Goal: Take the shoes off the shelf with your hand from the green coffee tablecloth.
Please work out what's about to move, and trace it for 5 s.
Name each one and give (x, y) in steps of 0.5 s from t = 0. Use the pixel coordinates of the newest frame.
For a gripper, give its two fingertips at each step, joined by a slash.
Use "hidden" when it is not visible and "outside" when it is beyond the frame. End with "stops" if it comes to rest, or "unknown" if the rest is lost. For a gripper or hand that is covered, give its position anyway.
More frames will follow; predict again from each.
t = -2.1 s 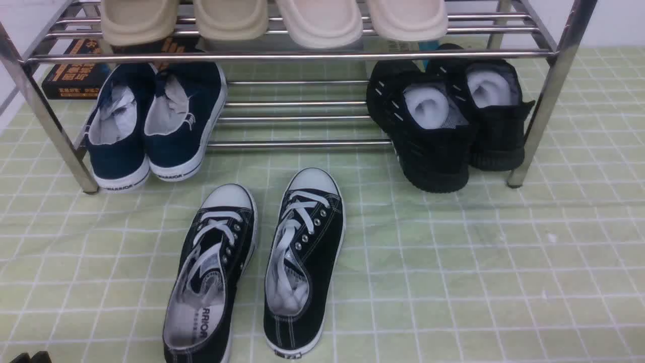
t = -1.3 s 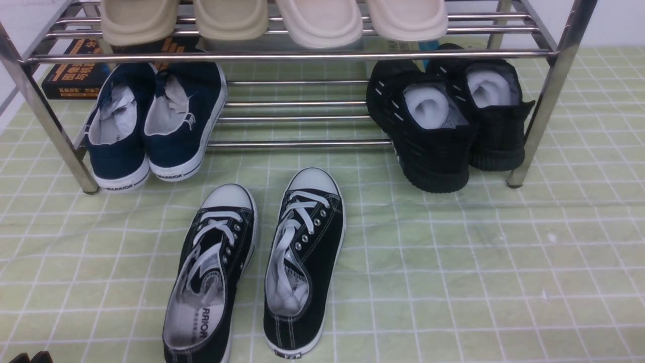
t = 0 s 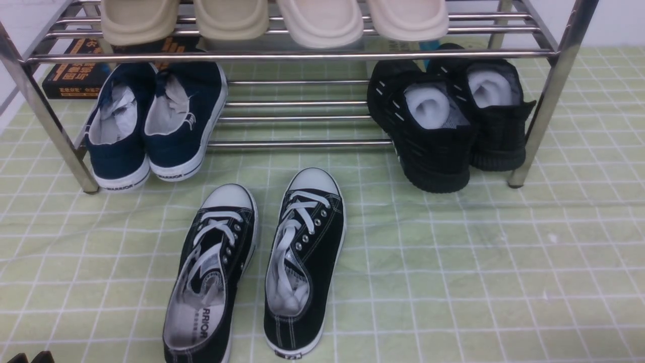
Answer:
black knit sneaker: (420, 126) (420, 126) (420, 126) (420, 126) (420, 127) (420, 128) (429, 130) (474, 138) (470, 253) (428, 248) (418, 235)
robot's right gripper: outside outside (529, 217)/(532, 217) (409, 139)/(432, 127) (397, 143)/(422, 127) (402, 126)/(429, 111) (410, 142)/(413, 140) (453, 129)/(454, 129) (451, 270)/(452, 269) (409, 248)/(412, 248) (386, 232)/(388, 231)

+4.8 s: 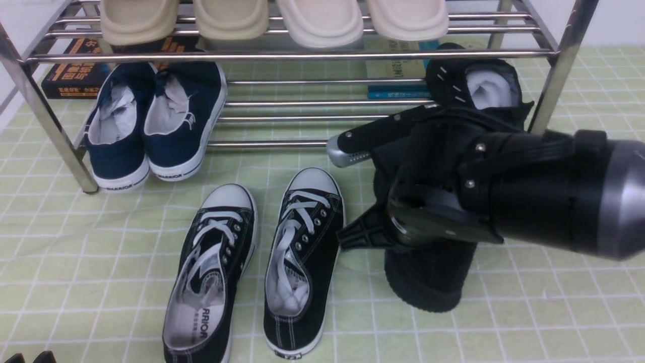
black knit sneaker: (424, 233) (408, 238) (407, 239) (406, 241) (405, 242) (404, 243) (400, 245) (401, 249) (395, 258) (389, 265) (389, 265)
robot's right gripper: (399, 229)/(402, 228) (383, 238)/(386, 237) (371, 251)/(393, 245) (347, 201)/(372, 184) (396, 269)/(396, 269) (391, 265)/(421, 250) (365, 268)/(402, 253) (361, 265)/(390, 253) (366, 289)/(367, 289) (353, 293)/(371, 286) (389, 201)/(414, 186)

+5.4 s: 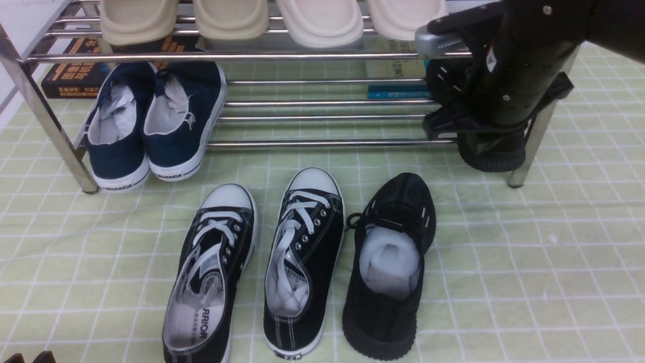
black knit sneaker: (480, 108) (480, 108) (480, 108) (488, 117) (528, 148) (548, 208) (528, 238) (498, 245) (482, 258) stops
robot's right gripper: (473, 146)/(474, 146) (456, 106)/(482, 93) (451, 117)/(478, 102) (478, 114)/(479, 114) (523, 114)/(524, 114) (556, 225)/(558, 224) (514, 211)/(516, 211) (474, 246)/(476, 245) (445, 260)/(465, 258) (474, 182)/(489, 176) outside

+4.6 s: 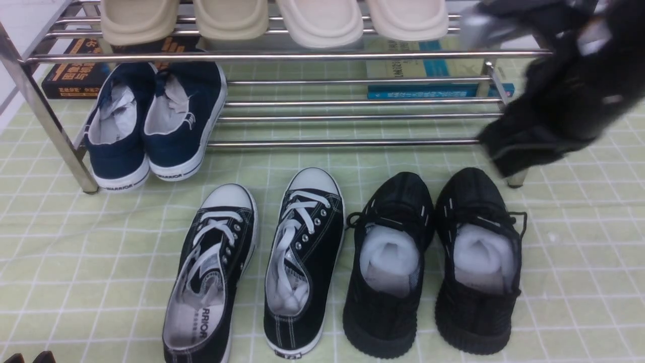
robot's right gripper: (500, 167)/(508, 164) outside (644, 237)/(644, 237) outside outside outside outside outside stops

